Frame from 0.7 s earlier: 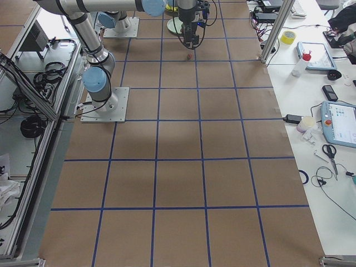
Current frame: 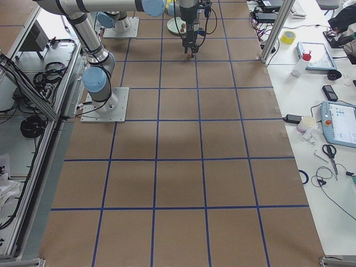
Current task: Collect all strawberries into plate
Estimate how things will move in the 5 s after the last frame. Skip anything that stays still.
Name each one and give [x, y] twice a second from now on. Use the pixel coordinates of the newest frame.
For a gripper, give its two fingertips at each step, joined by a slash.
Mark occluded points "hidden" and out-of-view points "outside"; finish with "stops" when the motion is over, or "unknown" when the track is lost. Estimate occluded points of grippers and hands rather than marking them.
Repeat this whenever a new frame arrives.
robot's left gripper: [185, 52]/[193, 57] [191, 55]/[193, 56] [192, 45]/[194, 47] [189, 26]/[191, 29] [183, 19]/[184, 22] [182, 19]/[182, 21] [183, 21]/[184, 23] [183, 21]/[183, 23] [181, 19]/[182, 24] [189, 7]/[191, 15] outside/[193, 2]

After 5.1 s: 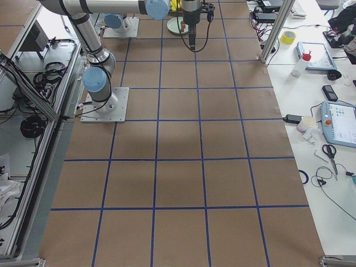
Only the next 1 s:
robot's left gripper: outside/[192, 0] outside outside

